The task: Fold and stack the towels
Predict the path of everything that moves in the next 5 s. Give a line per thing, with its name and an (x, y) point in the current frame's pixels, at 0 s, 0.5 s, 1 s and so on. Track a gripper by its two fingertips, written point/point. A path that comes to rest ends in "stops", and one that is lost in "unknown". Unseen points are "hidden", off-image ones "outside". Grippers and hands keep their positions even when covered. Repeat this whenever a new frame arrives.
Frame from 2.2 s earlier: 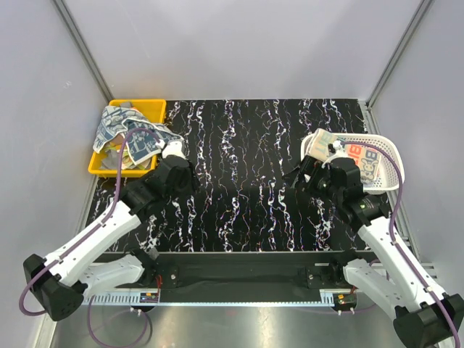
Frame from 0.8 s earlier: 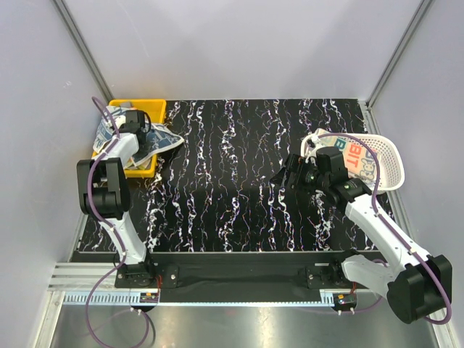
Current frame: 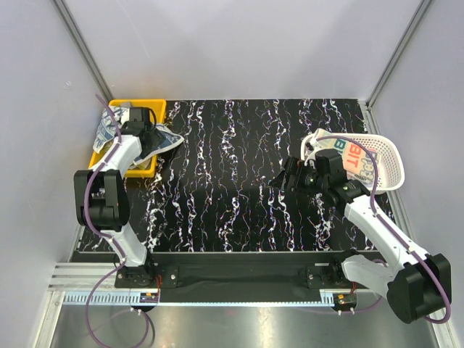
blue patterned towel: (135, 135) (131, 136) (130, 135) (128, 133) (144, 138) (182, 150) (224, 193) (226, 198) (226, 198) (227, 199) (228, 201)
robot's left gripper: (149, 152)/(160, 142) (155, 154)/(159, 151) (152, 152)/(157, 148) (152, 145)/(152, 145) (160, 116)/(160, 116) (224, 157)/(224, 157) (233, 235)/(236, 236) (176, 187)/(190, 181) (157, 167)/(172, 161) (160, 172)/(175, 166) (162, 169)/(175, 163)
robot's right gripper: (271, 184)/(289, 188) (271, 185)/(288, 189) (271, 186)/(288, 190) (271, 186)/(288, 190) (271, 181)/(289, 185) (275, 163)/(295, 168) (261, 172)/(280, 175) (217, 163)/(229, 161) (188, 171)/(198, 166) (194, 170)/(196, 169) (198, 164)/(198, 164)

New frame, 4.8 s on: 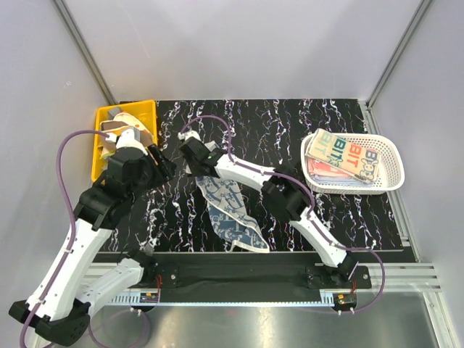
blue patterned towel: (228, 199) (234, 198) (242, 191) (243, 191) (243, 191) (243, 191) (243, 191) (242, 190) (242, 188) (239, 177) (238, 163)
robot's left gripper: (161, 170)/(174, 165) (175, 168)/(187, 163) (197, 179)/(209, 174) (196, 183)/(209, 178) (202, 147)/(214, 144) (204, 143)/(216, 141) (209, 143)/(218, 142) (215, 141)/(215, 141) (213, 141)/(213, 141) (211, 115)/(211, 115) (212, 104)/(212, 104)
robot's right gripper: (197, 170)/(197, 170) (234, 133)/(234, 133) (264, 140)/(279, 142) (264, 165)/(280, 166) (267, 137)/(277, 139) (267, 141)/(276, 142) (268, 141)/(272, 142) (269, 141)/(269, 141) (270, 141)/(270, 141) (273, 118)/(273, 118) (273, 108)/(273, 108)

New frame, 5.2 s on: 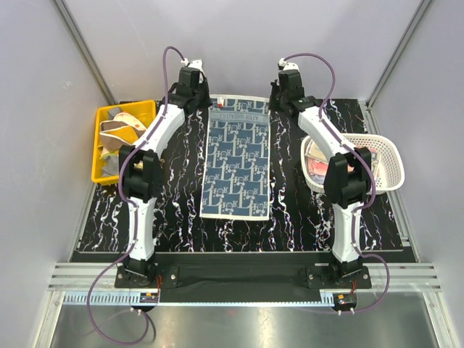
blue patterned towel: (237, 158) (230, 165) (230, 174) (232, 181) stops
robot's left gripper: (210, 101)/(210, 101) (208, 108)/(208, 108) (211, 142)/(211, 142) (214, 177)/(214, 177) (215, 182)/(215, 182) (215, 182)/(215, 182) (215, 182)/(215, 182) (214, 183)/(214, 183) (214, 184)/(214, 184) (214, 184)/(214, 184) (212, 177)/(212, 177)
robot's right gripper: (272, 103)/(272, 103) (272, 108)/(272, 108) (268, 120)/(268, 120) (258, 136)/(262, 136) (229, 137)/(234, 137) (227, 138)/(234, 138) (229, 136)/(233, 137) (229, 136)/(235, 137) (228, 138)/(233, 139) (228, 142)/(230, 143) (237, 134)/(237, 134)

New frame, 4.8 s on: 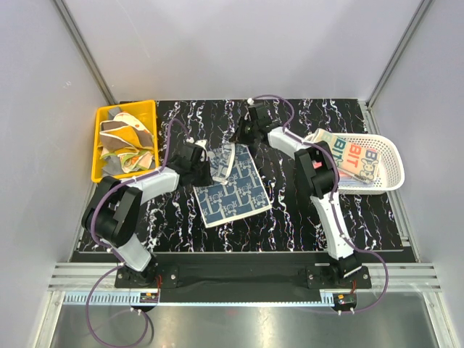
robot's left gripper: (213, 182)/(213, 182) (207, 167)/(207, 167) (198, 166)/(198, 166) (200, 186)/(200, 186) (201, 201)/(207, 200) (202, 215)/(211, 211) (206, 211)/(213, 206) (209, 211)/(214, 207) (209, 213)/(215, 208) (210, 213)/(215, 210) (212, 211)/(212, 211)
robot's right gripper: (231, 141)/(231, 141) (245, 127)/(245, 127) (255, 147)/(255, 147) (259, 166)/(259, 166) (260, 179)/(260, 179) stops

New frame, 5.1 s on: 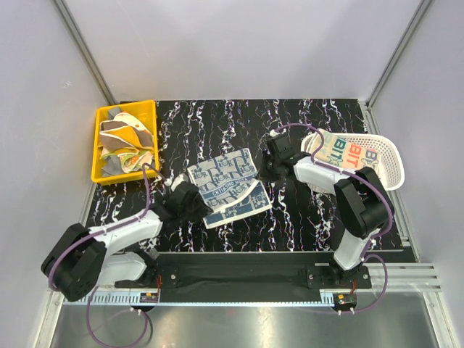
blue patterned towel: (229, 188) (229, 189) (230, 189) (230, 190) (231, 192) (232, 193) (232, 193) (232, 194) (234, 192) (237, 186) (238, 187)
robot's left gripper: (212, 210)/(212, 210) (209, 201)/(209, 201) (206, 203)/(206, 203) (204, 211)/(204, 211) (206, 217)/(206, 217) (205, 222)/(205, 222) (202, 224)/(206, 222) (199, 179)/(202, 178) (199, 172)/(200, 171) (197, 165)/(199, 164) (198, 154)/(205, 151)
robot's right gripper: (258, 178)/(258, 178) (261, 173)/(261, 173) (262, 176)/(262, 176) (263, 191)/(263, 191) (265, 199)/(265, 199) (269, 203)/(273, 203) (271, 204)/(274, 204) (245, 166)/(248, 166) (239, 163)/(241, 163) (253, 160)/(255, 160) (248, 163)/(250, 164)

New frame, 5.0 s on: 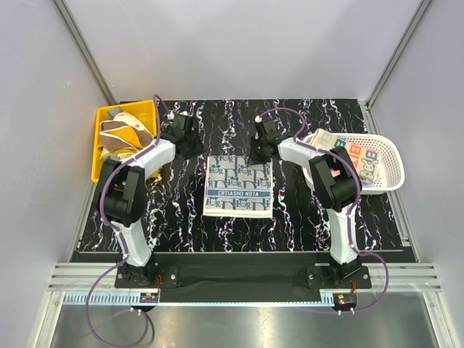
blue patterned towel: (239, 186) (236, 190) (237, 189) (237, 189) (237, 189) (237, 189) (237, 188) (237, 187) (235, 182) (234, 176) (234, 182)
robot's left gripper: (197, 155)/(204, 152) (209, 157)/(215, 154) (208, 166)/(212, 164) (207, 165)/(212, 164) (200, 156)/(206, 154) (199, 165)/(208, 163) (201, 163)/(209, 162) (206, 161)/(207, 161) (206, 151)/(206, 151) (204, 151)/(204, 151) (202, 173)/(202, 173)
robot's right gripper: (249, 163)/(251, 163) (241, 168)/(243, 168) (249, 163)/(251, 163) (264, 160)/(266, 160) (266, 156)/(271, 157) (264, 157)/(271, 158) (264, 159)/(269, 159) (267, 159)/(267, 159) (267, 151)/(267, 151) (270, 153)/(270, 153) (266, 171)/(266, 171)

